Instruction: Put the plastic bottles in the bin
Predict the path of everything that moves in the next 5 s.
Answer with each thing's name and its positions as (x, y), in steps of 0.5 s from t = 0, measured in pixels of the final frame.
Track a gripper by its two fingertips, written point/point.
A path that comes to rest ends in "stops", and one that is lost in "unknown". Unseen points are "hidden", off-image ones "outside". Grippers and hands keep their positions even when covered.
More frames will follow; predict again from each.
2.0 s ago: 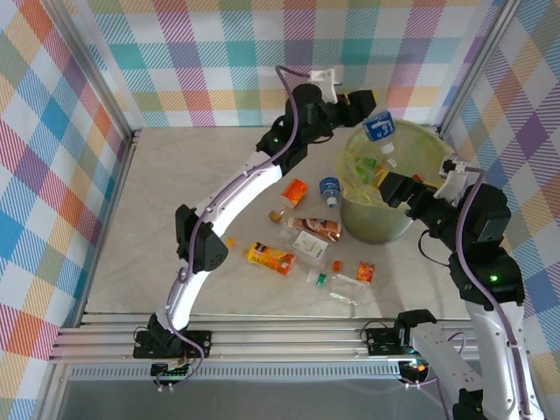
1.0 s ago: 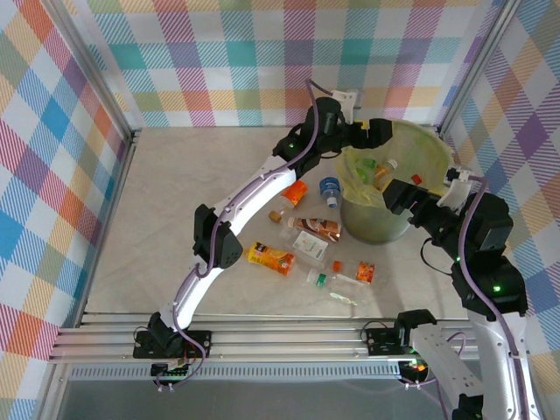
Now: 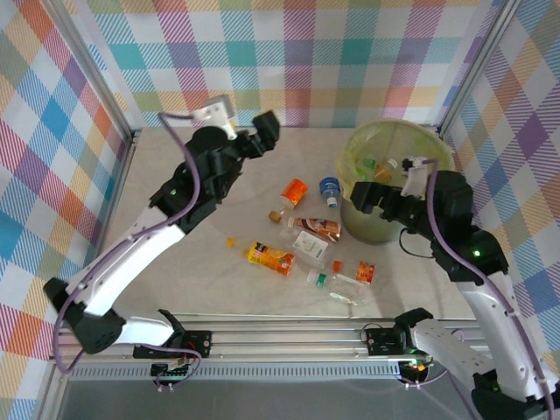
robot's left gripper: (232, 122)/(268, 112) (156, 174)/(184, 148) (154, 188)/(180, 161) (155, 191)/(180, 164) (154, 195)/(175, 166) (154, 197)/(173, 168) stops
robot's right gripper: (353, 185)/(381, 189) (293, 229)/(325, 216) (320, 280)/(352, 266) (325, 293)/(356, 280) (324, 293)/(353, 277) (322, 295)/(347, 273) (321, 296)/(345, 273) (322, 296)/(342, 276) (318, 297)/(337, 278) (321, 294)/(333, 281) (302, 274)/(316, 260)

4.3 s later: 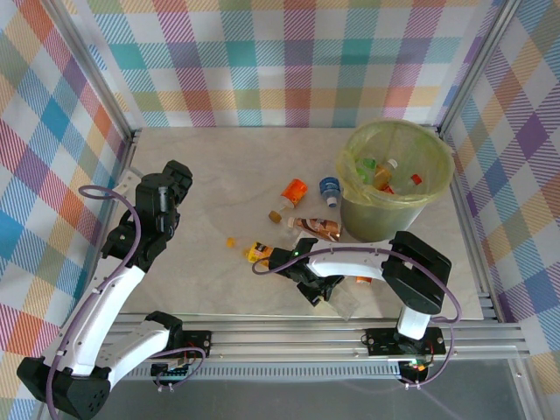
clear bottle with green neck band: (333, 295) hidden hidden hidden (396, 166) (394, 171) (390, 172) stops
robot's left gripper: (156, 198)/(174, 168) (155, 198)/(173, 168) (150, 198)/(167, 168) (156, 197)/(175, 168) (162, 197)/(184, 170) (166, 195)/(188, 169) (166, 194)/(188, 168) (166, 194)/(189, 168) (148, 203)/(171, 175) (146, 222)/(165, 194) (150, 221)/(168, 193)
robot's right gripper: (320, 295)/(334, 282) (308, 287)/(320, 273) (296, 226)/(315, 214) (348, 138)/(372, 132) (378, 136)/(399, 136) (387, 153)/(407, 154) (378, 158)/(410, 160) (369, 145)/(406, 148) (285, 199)/(316, 182) (254, 244)/(278, 224) (240, 257)/(260, 235)

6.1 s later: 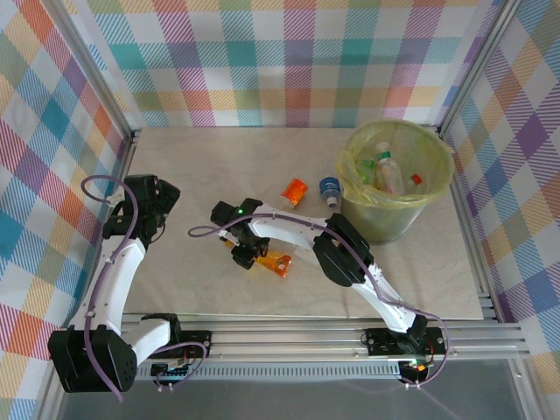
bottle with yellow-orange label: (261, 257) (258, 239) (304, 186) (388, 156) (389, 152) (386, 160) (384, 165) stops
robot's left gripper: (148, 221)/(166, 192) (144, 219)/(162, 190) (145, 219)/(162, 190) (149, 217)/(166, 189) (153, 216)/(170, 188) (155, 216)/(171, 188) (155, 215)/(171, 187) (156, 215)/(172, 187) (157, 212)/(173, 184) stops
robot's right gripper: (249, 262)/(258, 249) (242, 241)/(252, 228) (275, 178)/(291, 166) (367, 135)/(387, 132) (375, 136)/(394, 136) (372, 152)/(391, 154) (368, 155)/(398, 158) (372, 150)/(409, 155) (351, 207)/(389, 199) (340, 270)/(373, 254) (340, 277)/(372, 264)

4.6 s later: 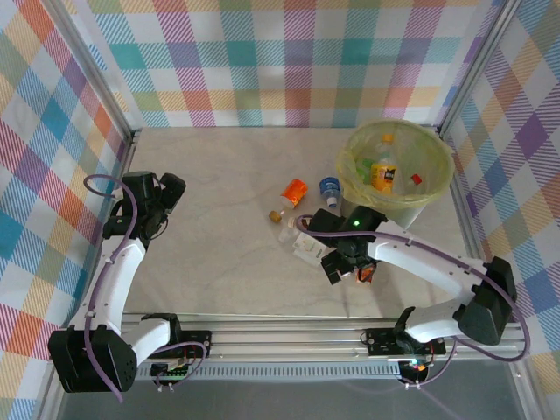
small clear bottle with orange cap: (361, 271) (361, 271) (361, 271) (359, 274) (358, 275) (351, 268) (338, 250) (343, 208) (398, 163) (409, 162) (408, 166)
robot's right gripper: (339, 272)/(371, 256) (341, 274)/(373, 263) (342, 277)/(372, 264) (346, 280)/(375, 267) (346, 275)/(367, 268) (340, 267)/(358, 259) (319, 250)/(338, 242) (314, 184)/(335, 177) (380, 133)/(403, 132) (401, 144)/(423, 145) (395, 151)/(422, 153)

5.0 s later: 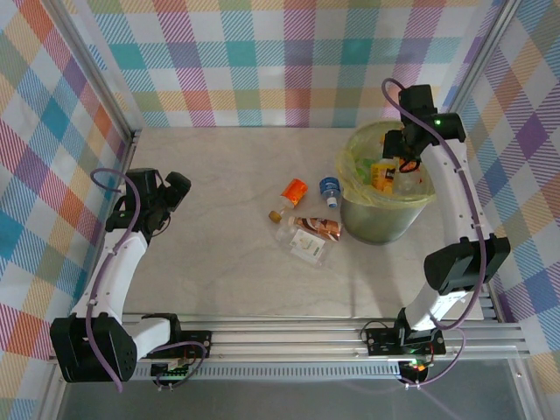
small clear bottle with orange cap: (408, 166) (409, 178) stops
clear square bottle with white label: (304, 243) (304, 243) (304, 243) (304, 243) (304, 243) (304, 243) (304, 244) (303, 246) (300, 248) (297, 250) (294, 253)
robot's right gripper: (395, 151)/(422, 153) (390, 150)/(423, 153) (379, 148)/(414, 151) (305, 198)/(337, 181) (274, 224)/(303, 206) (273, 238)/(298, 219) (279, 243)/(300, 221) (285, 253)/(304, 230) (282, 255)/(302, 233) (280, 259)/(298, 235) (280, 261)/(297, 238)

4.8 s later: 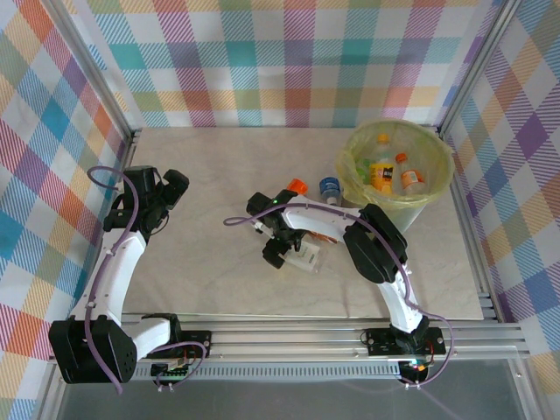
clear square bottle with white label: (296, 252) (292, 255) (318, 210) (352, 170) (404, 155) (409, 155) (412, 164) stops
robot's right gripper: (280, 261)/(297, 238) (277, 263)/(291, 241) (265, 218)/(287, 195) (332, 154)/(365, 140) (386, 133)/(424, 128) (391, 137)/(427, 134) (391, 149)/(429, 148) (385, 149)/(423, 149) (350, 164)/(388, 156) (291, 211)/(322, 189) (278, 232)/(304, 208)

